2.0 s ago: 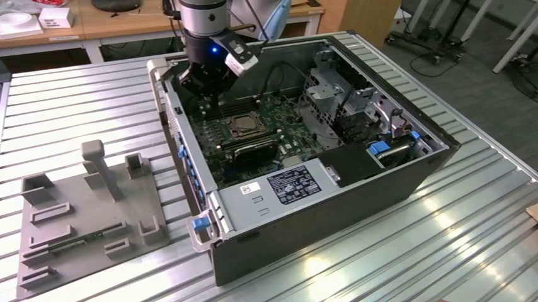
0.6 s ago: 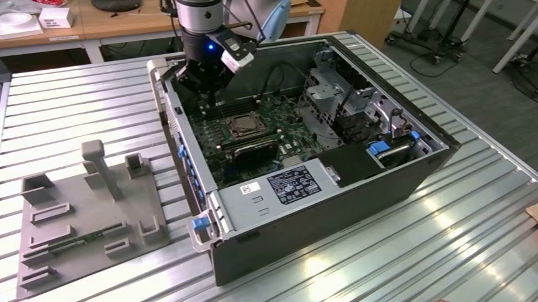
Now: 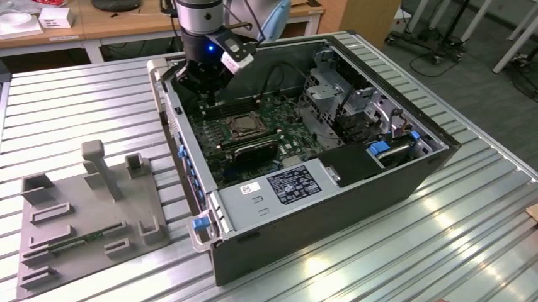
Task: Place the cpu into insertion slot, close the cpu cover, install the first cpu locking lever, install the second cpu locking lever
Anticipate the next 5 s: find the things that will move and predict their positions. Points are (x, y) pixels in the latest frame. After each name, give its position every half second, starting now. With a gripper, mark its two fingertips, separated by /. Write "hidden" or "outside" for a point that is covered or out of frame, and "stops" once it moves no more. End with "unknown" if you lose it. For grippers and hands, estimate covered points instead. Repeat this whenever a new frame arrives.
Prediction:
metal cpu locking lever: (219, 108) (219, 108) (220, 108) (220, 107) (221, 107) (222, 106) (225, 106) (232, 106) (236, 107) stops
gripper: (212, 106)/(212, 106) (212, 106)/(212, 106) (213, 106)/(213, 106) (215, 105)/(214, 106) (216, 105)/(216, 105) (218, 105)/(218, 105) (220, 104)/(220, 104) (223, 104)/(223, 104) stops

